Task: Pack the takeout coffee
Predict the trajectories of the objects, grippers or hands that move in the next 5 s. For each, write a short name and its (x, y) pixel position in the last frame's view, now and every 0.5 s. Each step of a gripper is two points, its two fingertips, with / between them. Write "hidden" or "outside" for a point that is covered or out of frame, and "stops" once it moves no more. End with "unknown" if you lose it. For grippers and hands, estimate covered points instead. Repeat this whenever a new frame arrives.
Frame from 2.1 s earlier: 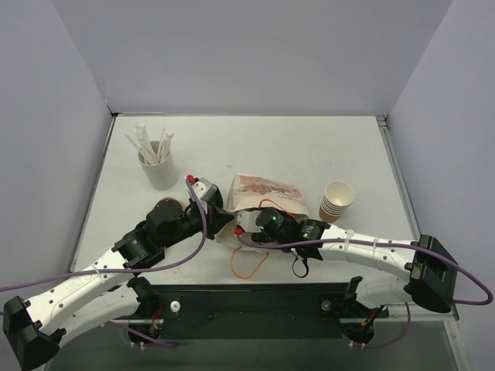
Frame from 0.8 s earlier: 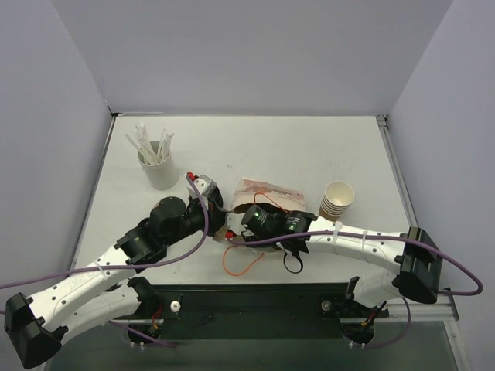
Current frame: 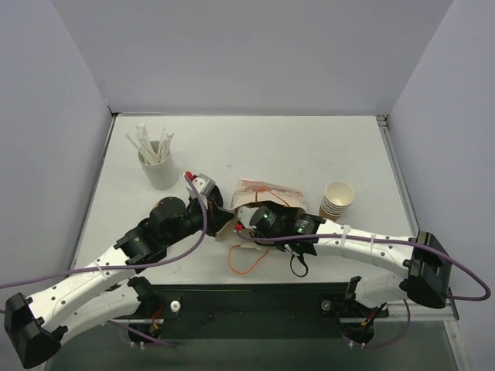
robot's left gripper: (233, 214)/(233, 214) (235, 215)/(235, 215) (236, 214)/(236, 214) (237, 214)/(237, 214) (238, 215)/(238, 215) (237, 215)/(237, 215) (234, 213)/(234, 213) (233, 212)/(234, 213) (216, 209)/(227, 214) (211, 220)/(224, 223) (223, 223)/(224, 223)
robot's right gripper: (283, 221)/(287, 203) (288, 222)/(292, 204) (289, 222)/(294, 204) (287, 223)/(294, 204) (280, 230)/(286, 210) (273, 230)/(278, 211) (275, 224)/(281, 206) (276, 222)/(283, 205) (277, 221)/(285, 204) (275, 219)/(285, 202) (273, 219)/(284, 202)

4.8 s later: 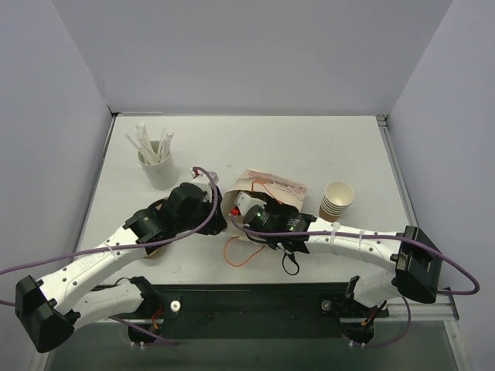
robot's left gripper: (218, 222)/(227, 224) (225, 223)/(225, 223) (224, 222)/(224, 222) (224, 221)/(224, 221) (223, 220)/(223, 220) (225, 216)/(225, 216) (229, 219)/(229, 219) stops
robot's right gripper: (274, 219)/(284, 202) (273, 220)/(283, 203) (272, 227)/(281, 210) (273, 218)/(282, 202) (277, 215)/(287, 198) (279, 215)/(288, 199) (284, 218)/(294, 202) (284, 215)/(293, 199) (281, 212)/(291, 196) (280, 208)/(290, 193) (280, 208)/(290, 193)

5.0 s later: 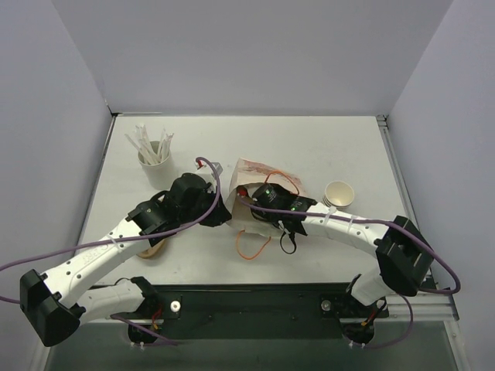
paper bag with orange handles: (265, 199) (266, 201) (268, 202) (268, 201) (270, 199) (273, 193) (275, 185) (278, 179) (279, 179) (280, 181) (284, 178)
robot's left gripper: (230, 216)/(230, 216) (230, 215)/(230, 215) (230, 211)/(230, 211) (229, 205)/(232, 206) (228, 203)/(234, 204) (226, 195)/(238, 197) (225, 186)/(239, 189) (222, 181)/(237, 185) (209, 154)/(226, 155) (231, 141)/(245, 142) (240, 142)/(252, 145)
robot's right gripper: (280, 208)/(290, 193) (283, 213)/(294, 197) (285, 214)/(297, 199) (284, 215)/(297, 200) (284, 214)/(296, 198) (283, 208)/(296, 192) (282, 200)/(297, 185) (285, 196)/(299, 182) (284, 195)/(298, 182) (289, 194)/(303, 180) (289, 183)/(304, 169)

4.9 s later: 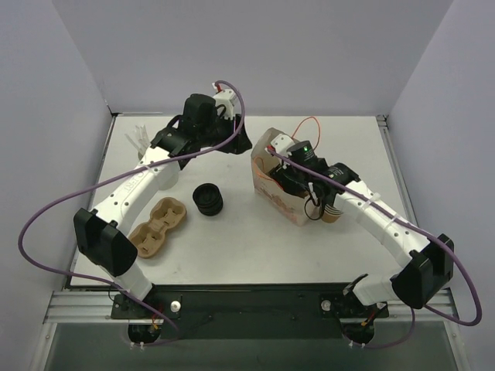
paper bag with orange handles: (284, 178) (285, 177) (284, 178) (280, 196) (274, 200) (269, 200) (265, 203) (265, 207) stops
robot's left gripper: (239, 142)/(252, 145) (244, 141)/(257, 146) (254, 140)/(264, 145) (248, 173)/(248, 173) (232, 203)/(232, 203) (227, 189)/(227, 189) (228, 206)/(228, 206) (229, 213)/(229, 213) stops
robot's right gripper: (289, 184)/(304, 171) (290, 180)/(306, 167) (293, 183)/(308, 169) (289, 202)/(303, 187) (285, 219)/(294, 201) (282, 202)/(291, 184) (282, 219)/(290, 200) (282, 216)/(291, 198) stops

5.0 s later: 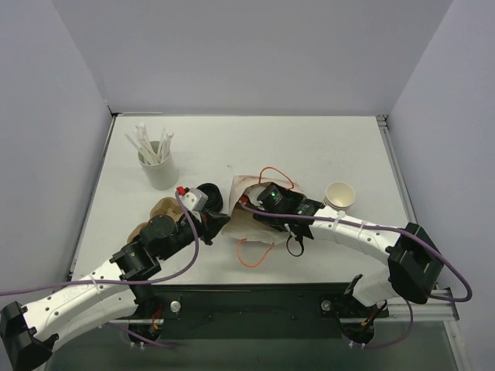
paper bag with orange handles: (263, 208) (263, 206) (263, 205) (264, 205) (265, 205) (267, 206) (269, 208) (270, 207) (271, 206) stops
robot's left gripper: (230, 217)/(230, 217) (230, 217)/(230, 217) (230, 216)/(230, 216) (232, 215)/(232, 215) (232, 214)/(232, 214) (233, 212)/(233, 212) (234, 211)/(234, 211) (235, 209)/(235, 209) (235, 206)/(235, 206) stops

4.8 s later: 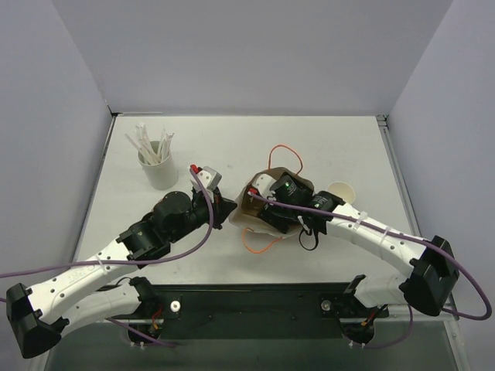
paper bag with orange handles: (271, 203) (275, 200) (275, 199) (275, 195) stops
robot's left gripper: (236, 204)/(236, 204) (237, 199)/(237, 199) (239, 193)/(239, 193) (236, 176)/(245, 179) (232, 155)/(242, 158) (189, 134)/(205, 135) (145, 148)/(158, 145) (158, 148)/(169, 146) (160, 139)/(162, 139) (161, 131)/(161, 131) (157, 116)/(157, 116)
robot's right gripper: (280, 218)/(295, 195) (278, 216)/(292, 195) (275, 206)/(293, 187) (277, 192)/(299, 177) (279, 177)/(303, 163) (300, 167)/(329, 161) (339, 201)/(368, 199) (341, 207)/(371, 203) (342, 208)/(372, 205) (339, 206)/(370, 202) (341, 204)/(372, 200)

